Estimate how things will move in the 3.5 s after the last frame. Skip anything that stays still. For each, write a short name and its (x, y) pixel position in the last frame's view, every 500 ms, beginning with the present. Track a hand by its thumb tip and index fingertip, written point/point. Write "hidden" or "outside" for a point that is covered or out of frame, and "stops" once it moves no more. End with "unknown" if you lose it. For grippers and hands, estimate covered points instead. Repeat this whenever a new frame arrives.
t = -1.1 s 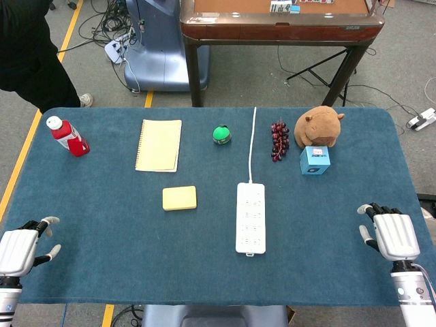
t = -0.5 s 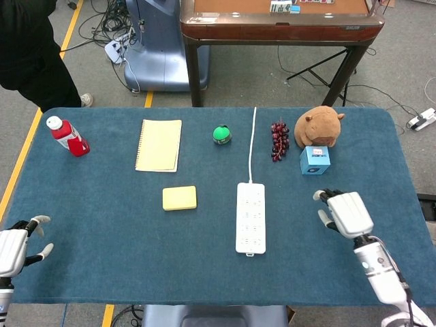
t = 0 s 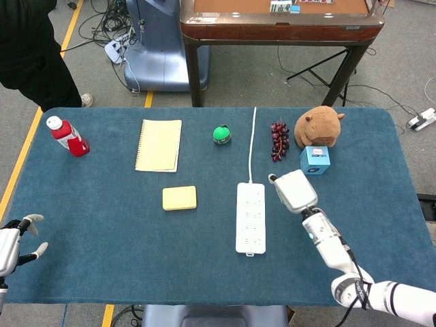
right robot hand: (281, 196)/(271, 181) (263, 194)/(253, 183) (260, 197)/(250, 186) (259, 198)/(249, 188) (258, 198)/(248, 188) (262, 198)/(252, 187) (282, 200)/(273, 186) (341, 216)/(336, 202)

